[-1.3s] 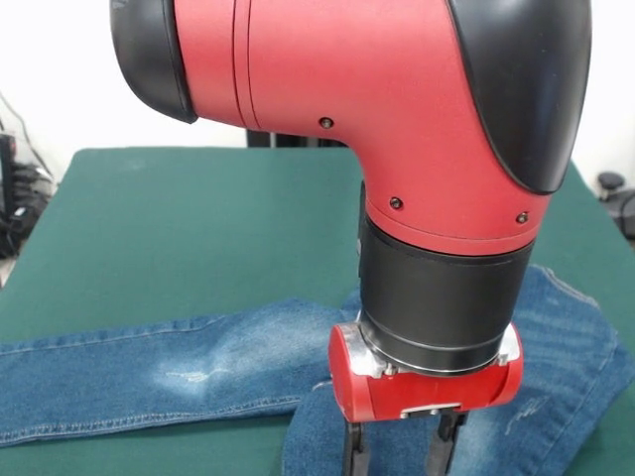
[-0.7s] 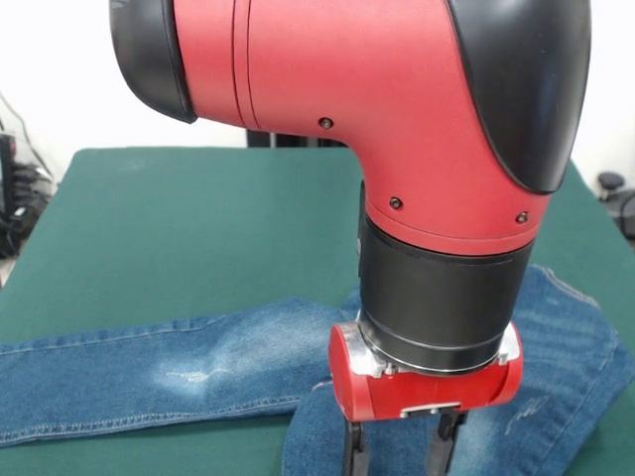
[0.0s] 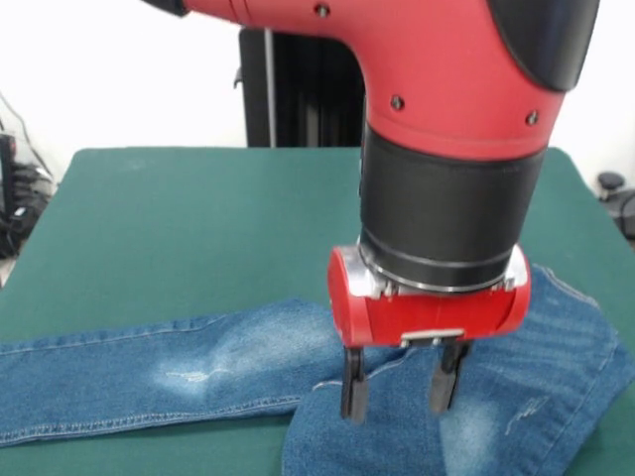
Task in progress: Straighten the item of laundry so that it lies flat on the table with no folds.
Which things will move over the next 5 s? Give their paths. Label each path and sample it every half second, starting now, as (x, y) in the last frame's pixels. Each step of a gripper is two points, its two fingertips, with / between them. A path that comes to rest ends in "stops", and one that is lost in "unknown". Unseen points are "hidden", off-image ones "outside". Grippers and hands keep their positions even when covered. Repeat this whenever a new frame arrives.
gripper: (432, 427)/(368, 432) (439, 384)/(375, 388) (435, 390)/(372, 393) (436, 395)/(372, 399) (436, 396)/(373, 399) (431, 401)/(368, 404) (419, 417)/(359, 419) (417, 407)/(359, 408) (447, 378)/(392, 380) (469, 373)/(414, 376) (465, 377)/(410, 379)

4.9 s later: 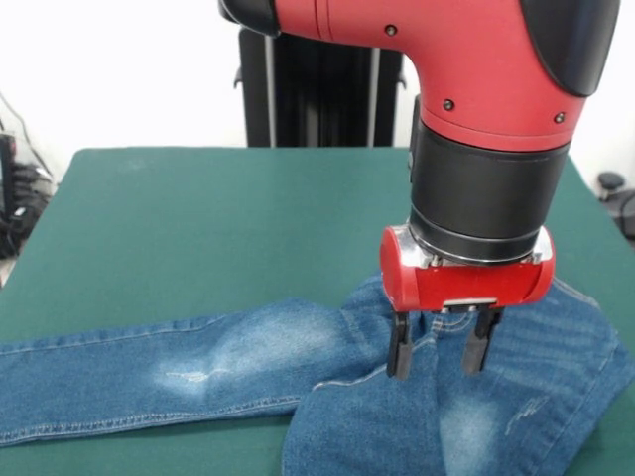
gripper: (466, 377)/(411, 379) (465, 377)/(409, 379) (465, 380)/(409, 382) (468, 401)/(410, 403) (471, 410)/(412, 411) (461, 410)/(403, 410) (447, 404)/(392, 404) (435, 402)/(381, 400) (429, 405)/(376, 403) (432, 403)/(380, 401) (434, 399)/(383, 397)

